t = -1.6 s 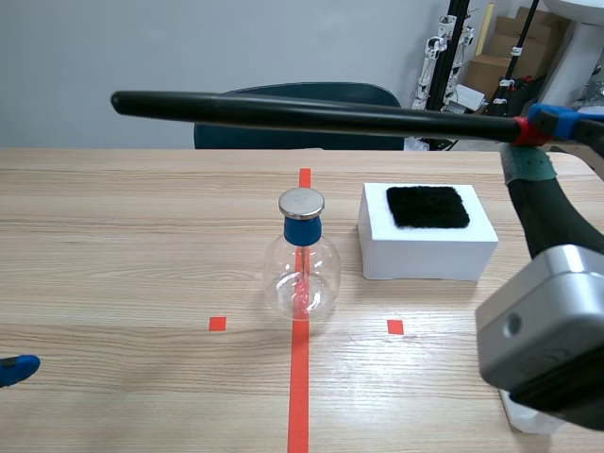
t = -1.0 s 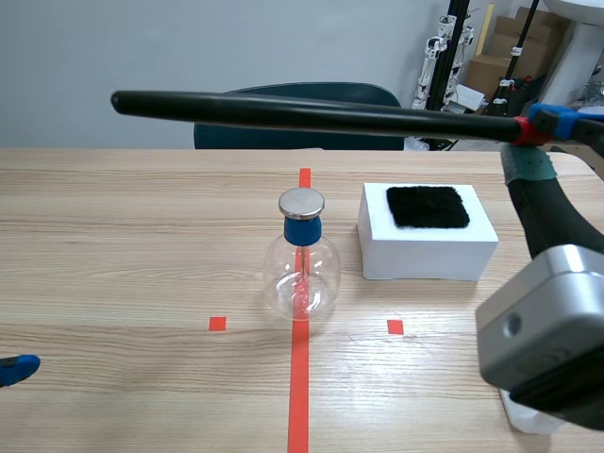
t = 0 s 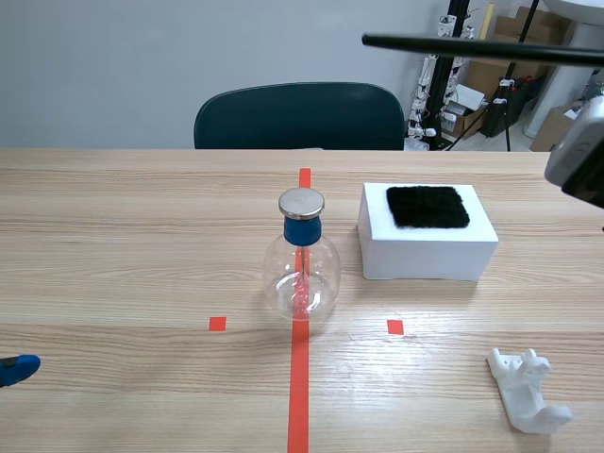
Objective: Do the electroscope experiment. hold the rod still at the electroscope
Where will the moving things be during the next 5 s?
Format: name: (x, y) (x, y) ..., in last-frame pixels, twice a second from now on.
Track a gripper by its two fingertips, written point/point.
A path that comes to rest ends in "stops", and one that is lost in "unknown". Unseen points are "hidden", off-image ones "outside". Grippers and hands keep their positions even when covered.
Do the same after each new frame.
black rod with red tape band: (493, 50) (474, 73) (455, 97) (440, 118) (441, 130) stops
robot's right gripper: outside (529, 72)/(534, 59) (494, 92)/(495, 81) (481, 101)/(481, 90) (482, 117)/(481, 107) stops

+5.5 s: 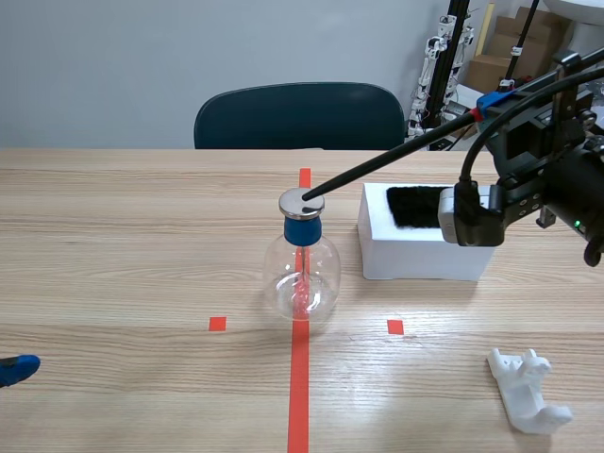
black rod with red tape band: (442, 131) (442, 130) (443, 126) (431, 209) (434, 276) (437, 273) (438, 272) (438, 272) (447, 271) stops
robot's right gripper: (482, 116)/(482, 106) (485, 116)/(486, 106) (528, 100)/(535, 85) (524, 231)/(532, 216) (529, 304)/(537, 290) (529, 305)/(538, 291) (526, 305)/(535, 290) (524, 305)/(533, 290) (538, 307)/(547, 293) stops

